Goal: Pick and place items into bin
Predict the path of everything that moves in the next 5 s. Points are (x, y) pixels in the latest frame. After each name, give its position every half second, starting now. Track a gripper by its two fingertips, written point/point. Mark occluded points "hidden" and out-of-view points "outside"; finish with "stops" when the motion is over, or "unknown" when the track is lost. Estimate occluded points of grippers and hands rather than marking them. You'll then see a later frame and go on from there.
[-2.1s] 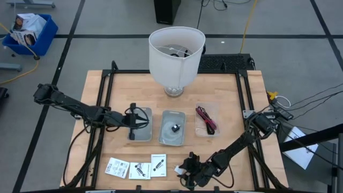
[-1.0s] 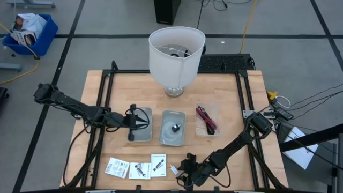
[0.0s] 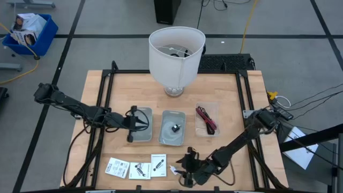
white charger plug: (174, 170) (174, 170) (174, 170) (174, 170) (174, 170) (174, 170) (174, 170) (174, 170) (174, 157) (174, 140) (174, 127)
robot's left gripper: (148, 125)/(148, 126) (153, 144)/(153, 144) (158, 153)/(158, 153) (160, 160)/(160, 160) (170, 170)/(168, 172) (175, 167)/(168, 175) (177, 166)/(170, 174) (177, 165)/(170, 173) (174, 169)/(171, 172) (175, 153)/(173, 156) (173, 122)/(171, 125)
robot's right gripper: (175, 171)/(176, 163) (188, 149)/(189, 148) (203, 139)/(203, 139) (211, 127)/(211, 127) stops

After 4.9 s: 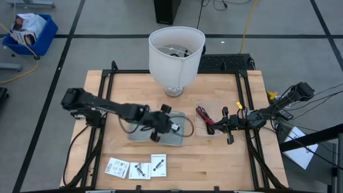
white charger plug: (174, 127) (174, 125) (175, 124) (175, 122) (174, 122) (173, 122) stops
robot's left gripper: (173, 123)/(172, 127) (175, 119)/(173, 122) (174, 116)/(173, 120) (174, 117)/(173, 121) (173, 119)/(172, 123) (172, 119)/(171, 123) (172, 117)/(171, 124) (170, 116)/(168, 125) (158, 135)/(158, 136) stops

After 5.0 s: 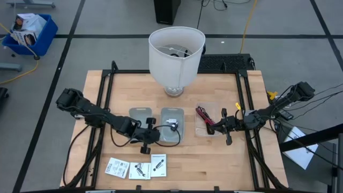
square illustrated booklet: (140, 171) (140, 171) (140, 171) (140, 171) (140, 171) (140, 171) (141, 171) (140, 173) (138, 162) (139, 131) (139, 120)
robot's left gripper: (158, 138)/(158, 138) (154, 150)/(154, 150) (140, 157)/(140, 158) (140, 160)/(140, 160) (141, 165)/(141, 166) (140, 161)/(139, 166) (142, 160)/(142, 166) (143, 165)/(142, 166) (141, 151)/(141, 152) (142, 119)/(142, 119) (143, 118)/(143, 119)
robot's right gripper: (209, 127)/(209, 127) (209, 127)/(209, 127) (210, 127)/(210, 127) (210, 122)/(210, 122) (211, 118)/(211, 118) stops

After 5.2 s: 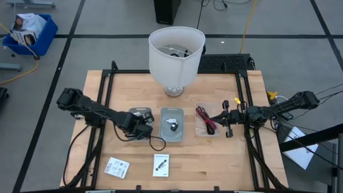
square illustrated booklet: (138, 121) (141, 124) (141, 125) hidden hidden hidden hidden hidden (143, 129) stops
robot's left gripper: (142, 120)/(142, 120) (146, 124)/(145, 124) (145, 126)/(145, 127) (148, 127)/(146, 128) (149, 123)/(145, 125) (150, 123)/(146, 125) (150, 122)/(146, 124) (149, 125)/(146, 126) (149, 122)/(146, 125) (150, 117)/(143, 123) (150, 116)/(145, 122)
robot's right gripper: (210, 118)/(210, 118) (210, 118)/(210, 118) (210, 118)/(210, 118) (210, 118)/(210, 118) (210, 118)/(210, 118) (210, 118)/(210, 118) (210, 118)/(210, 118) (210, 118)/(210, 118) (210, 118)/(210, 118) (211, 118)/(211, 118) (193, 127)/(193, 127)

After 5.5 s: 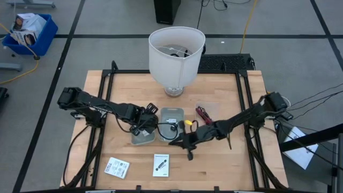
robot's left gripper: (152, 116)/(148, 122) (153, 117)/(149, 124) (148, 120)/(146, 128) (137, 145)/(135, 149) (137, 160)/(136, 164) (123, 158)/(122, 166) (121, 160)/(119, 171) (117, 175)/(116, 183) (117, 174)/(114, 182) (116, 170)/(114, 176) (117, 172)/(117, 173)
robot's right gripper: (169, 143)/(169, 143) (168, 138)/(168, 138) (174, 140)/(174, 140) (199, 119)/(199, 119) (209, 117)/(209, 117) stops

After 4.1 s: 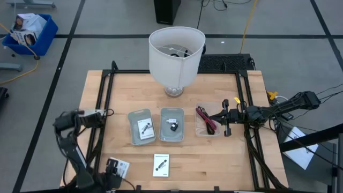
white text leaflet: (117, 168) (118, 166) (119, 165) (130, 154) (137, 122) (139, 123) (139, 124) stops
robot's left gripper: (117, 174)/(114, 181) (117, 171)/(115, 176) (117, 171)/(117, 171) (127, 160)/(127, 160) (131, 128)/(131, 128) (134, 128)/(134, 128) (135, 128)/(132, 129) (139, 126)/(134, 127) (160, 162)/(156, 164) (157, 165)/(153, 166) (156, 166)/(156, 166)

